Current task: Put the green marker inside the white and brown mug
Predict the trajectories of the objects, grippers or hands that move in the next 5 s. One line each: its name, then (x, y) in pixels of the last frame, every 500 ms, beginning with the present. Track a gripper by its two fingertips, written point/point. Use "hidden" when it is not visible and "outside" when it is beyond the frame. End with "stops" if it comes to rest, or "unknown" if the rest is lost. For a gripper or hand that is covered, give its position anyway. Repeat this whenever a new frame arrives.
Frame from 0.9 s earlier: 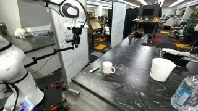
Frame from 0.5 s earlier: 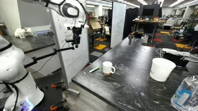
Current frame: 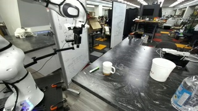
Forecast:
green and white marker: (94, 70) (94, 70) (94, 70) (94, 70) (94, 70) (93, 69) (93, 69) (92, 66) (93, 61) (95, 59) (98, 62)
gripper: (78, 48)/(76, 44) (90, 54)/(85, 51) (94, 64)/(89, 60) (94, 69)/(89, 66) (95, 72)/(90, 68) (93, 71)/(91, 69) (93, 70)/(91, 69) (90, 68)/(89, 67) (93, 63)/(92, 62) (94, 60)/(93, 59) (97, 63)/(96, 62)

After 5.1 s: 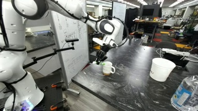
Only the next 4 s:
green and white marker: (99, 63) (101, 65) (100, 58) (101, 60) (102, 62) (104, 66) (106, 68) stops
gripper: (98, 64)/(97, 63) (100, 66)/(99, 65) (99, 59)/(97, 58) (99, 60)/(98, 59) (99, 63)/(98, 62) (105, 63)/(102, 60) (109, 57)/(105, 52) (104, 51)/(100, 48) (96, 51)/(93, 48)

